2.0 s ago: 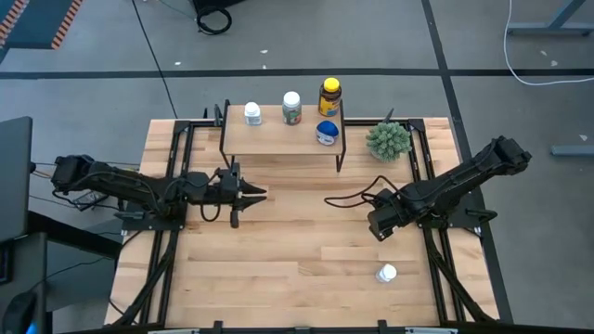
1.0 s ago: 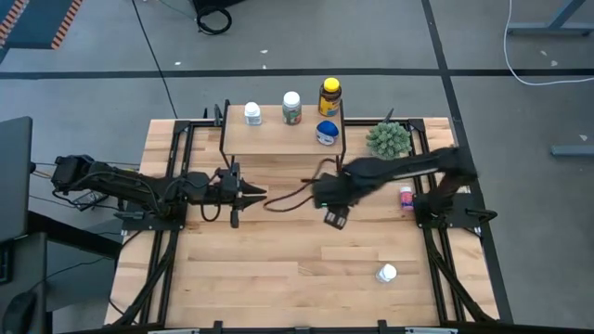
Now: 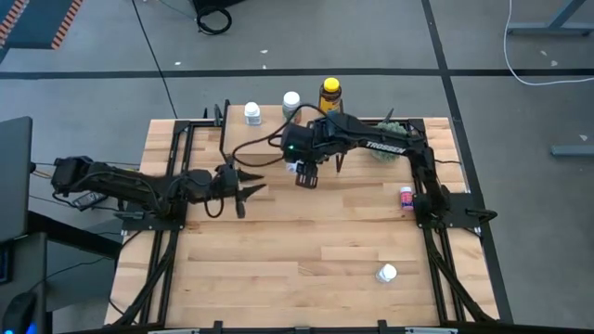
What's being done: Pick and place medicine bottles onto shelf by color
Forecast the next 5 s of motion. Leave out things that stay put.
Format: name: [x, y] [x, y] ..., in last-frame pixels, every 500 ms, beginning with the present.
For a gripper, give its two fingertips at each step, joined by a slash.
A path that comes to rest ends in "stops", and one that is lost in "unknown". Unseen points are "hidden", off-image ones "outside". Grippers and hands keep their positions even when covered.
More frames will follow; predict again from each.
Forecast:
white medicine bottle: [292, 165] [289, 167] [288, 163] [287, 161] [286, 157] [286, 154] [288, 147] [290, 140] [292, 134] stops
robot's left gripper: [264, 177]/[266, 184] [275, 158]/[280, 180] [284, 148]/[289, 170] [288, 150]/[292, 171] [290, 147]/[295, 167] [290, 148]/[294, 160] [290, 134]/[294, 144] [286, 129]/[293, 138] [291, 130]/[299, 137] stops
robot's right gripper: [301, 168]/[303, 155] [295, 170]/[297, 157] [294, 167]/[296, 153] [295, 164]/[297, 150] [295, 163]/[297, 149] [294, 162]/[297, 146] [302, 151]/[308, 132] [307, 156]/[314, 135] [308, 157]/[314, 136] [312, 161]/[317, 140] [312, 161]/[317, 140]

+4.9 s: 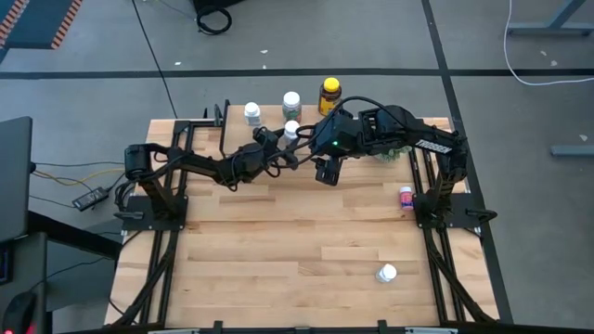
robot's left gripper: [288, 129]/[300, 137] [287, 130]/[301, 140] [285, 132]/[300, 145] [281, 133]/[296, 146] [272, 139]/[285, 154] [273, 166]/[284, 182] [270, 172]/[279, 189] stops
robot's right gripper: [312, 161]/[317, 140] [314, 161]/[320, 141] [321, 163]/[327, 143] [330, 179]/[336, 160] [353, 194]/[362, 178] [384, 201]/[398, 191] [390, 202]/[405, 196] [391, 200]/[407, 196] [392, 202]/[407, 197] [398, 206]/[410, 195] [398, 203]/[408, 193]

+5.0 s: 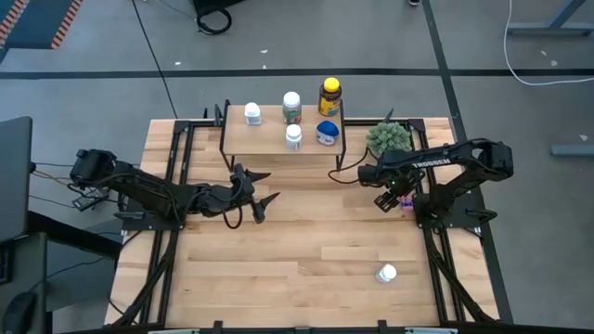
pink bottle with white cap: [407, 199] [407, 199] [407, 199] [404, 199] [401, 205] hidden hidden [307, 202] [300, 198] [297, 188] [293, 177]
robot's left gripper: [271, 175]/[280, 193] [271, 175]/[279, 193] [271, 176]/[279, 194] [271, 176]/[279, 194] [271, 176]/[279, 194] [271, 177]/[279, 195] [285, 192]/[287, 213] [292, 187]/[294, 211] [303, 181]/[308, 204] [304, 184]/[307, 198] [301, 174]/[305, 187]
robot's right gripper: [398, 203]/[408, 193] [397, 205]/[408, 196] [400, 211]/[410, 200] [401, 211]/[410, 200] [400, 211]/[405, 204] [379, 217]/[385, 209] [336, 213]/[339, 203] [303, 208]/[305, 197] [297, 206]/[299, 195] [297, 204]/[299, 192] [298, 200]/[305, 183]

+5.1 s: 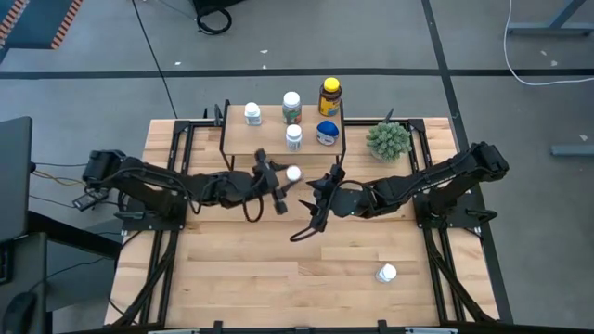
pink bottle with white cap: [292, 175] [277, 155] [261, 140] [263, 137] [265, 138] [265, 140] [272, 154] [298, 195] [316, 219] [316, 232] [316, 238]
robot's left gripper: [297, 166]/[301, 178] [278, 146]/[285, 154] [262, 131]/[270, 138] [265, 129]/[273, 136] [265, 130]/[274, 136] [264, 129]/[276, 139] [262, 143]/[273, 156] [264, 155]/[273, 171] [272, 177]/[278, 193] [272, 186]/[278, 203] [272, 188]/[278, 205]
robot's right gripper: [299, 200]/[306, 184] [302, 202]/[309, 185] [302, 199]/[310, 182] [302, 198]/[310, 181] [302, 198]/[310, 181] [302, 198]/[310, 181] [312, 203]/[321, 187] [323, 224]/[331, 208] [322, 222]/[330, 207] [321, 244]/[326, 229] [321, 246]/[325, 232]

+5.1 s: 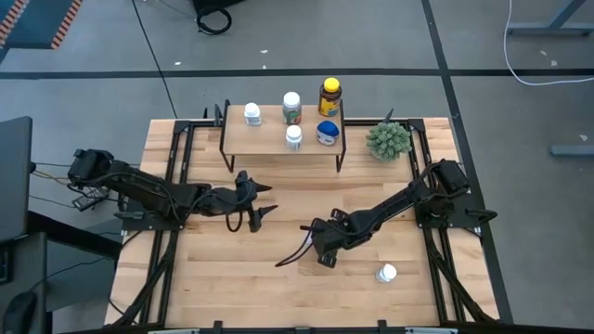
pink bottle with white cap: [316, 238] [310, 230] [297, 200] [288, 183] [282, 179] [281, 177] [281, 178] [282, 179] [283, 182] [278, 171] [268, 150]
robot's left gripper: [272, 188]/[278, 205] [274, 185]/[280, 202] [275, 172]/[282, 189] [264, 171]/[269, 187] [274, 166]/[282, 183] [277, 165]/[283, 181] [278, 165]/[284, 180] [280, 169]/[283, 178] [280, 169]/[284, 179] [275, 158]/[281, 167] [268, 139]/[276, 148]
robot's right gripper: [320, 245]/[324, 234] [316, 236]/[319, 226] [297, 206]/[302, 197] [283, 189]/[290, 180] [279, 187]/[284, 177] [278, 183]/[284, 173] [278, 185]/[284, 175] [278, 186]/[285, 175] [282, 191]/[288, 180] [286, 198]/[292, 186] [291, 201]/[297, 190]

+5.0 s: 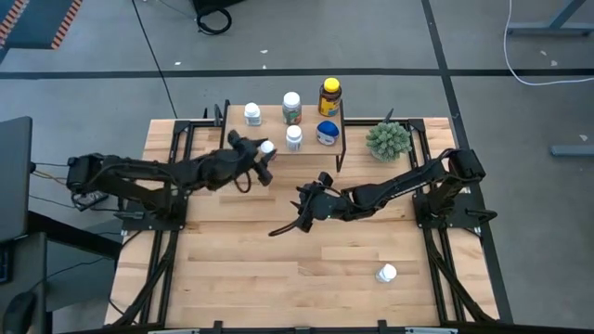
pink bottle with white cap: [268, 150] [264, 139] stops
robot's left gripper: [268, 140]/[275, 149] [264, 127]/[273, 135] [267, 128]/[275, 136] [268, 126]/[277, 135] [267, 124]/[279, 136] [261, 120]/[276, 136] [271, 166]/[278, 188] [270, 195]/[272, 217] [268, 200]/[270, 222] stops
robot's right gripper: [291, 201]/[297, 190] [292, 204]/[298, 192] [292, 203]/[297, 191] [292, 203]/[297, 191] [292, 203]/[297, 191] [292, 204]/[298, 192] [316, 238]/[321, 226] [357, 272]/[364, 254] [382, 274]/[396, 254] [382, 277]/[399, 260] [382, 282]/[397, 268]

